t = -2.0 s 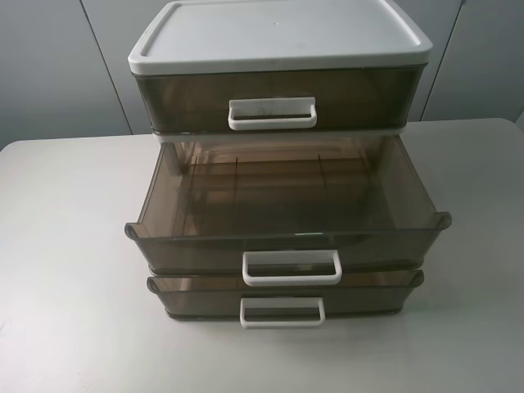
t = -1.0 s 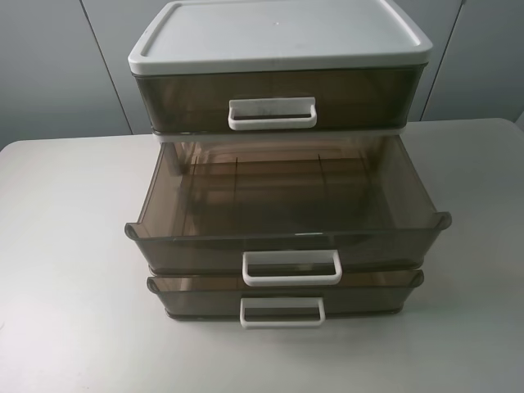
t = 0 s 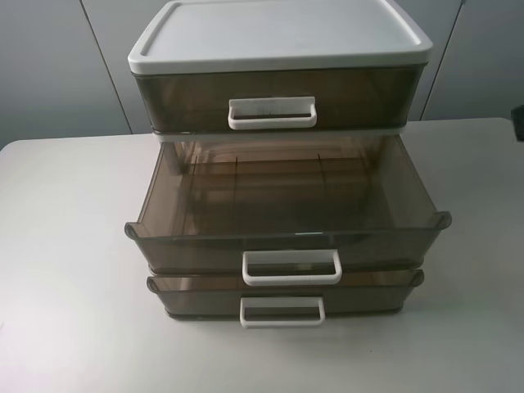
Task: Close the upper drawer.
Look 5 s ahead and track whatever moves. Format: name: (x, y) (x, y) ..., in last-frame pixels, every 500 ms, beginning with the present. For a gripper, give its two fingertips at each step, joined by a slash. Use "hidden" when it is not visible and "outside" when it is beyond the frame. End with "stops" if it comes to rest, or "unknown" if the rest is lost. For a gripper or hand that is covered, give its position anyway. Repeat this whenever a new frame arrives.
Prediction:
translucent brown drawer with white handle: (286, 198) (286, 198) (286, 198) (286, 198) (286, 198) (287, 198) (288, 190) (285, 172) (282, 155) (280, 141) (279, 134)
black robot gripper: outside outside outside (289, 281)/(277, 391) (285, 292)/(285, 391) (285, 294)/(293, 391) (283, 270)/(293, 379) (269, 234)/(280, 344) (260, 205)/(274, 312) (259, 184)/(276, 286) (250, 171)/(261, 272)

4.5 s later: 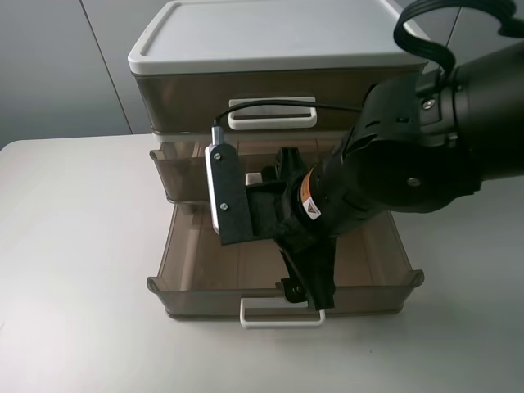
translucent brown drawer with white handle: (280, 140) (279, 134) (278, 129) stops
black robot gripper: (259, 183)/(276, 285) (250, 171)/(261, 272) (244, 160)/(249, 260) (237, 153)/(239, 251) (238, 142)/(233, 242) (258, 172)/(247, 283) (368, 185)/(347, 305) outside outside outside outside

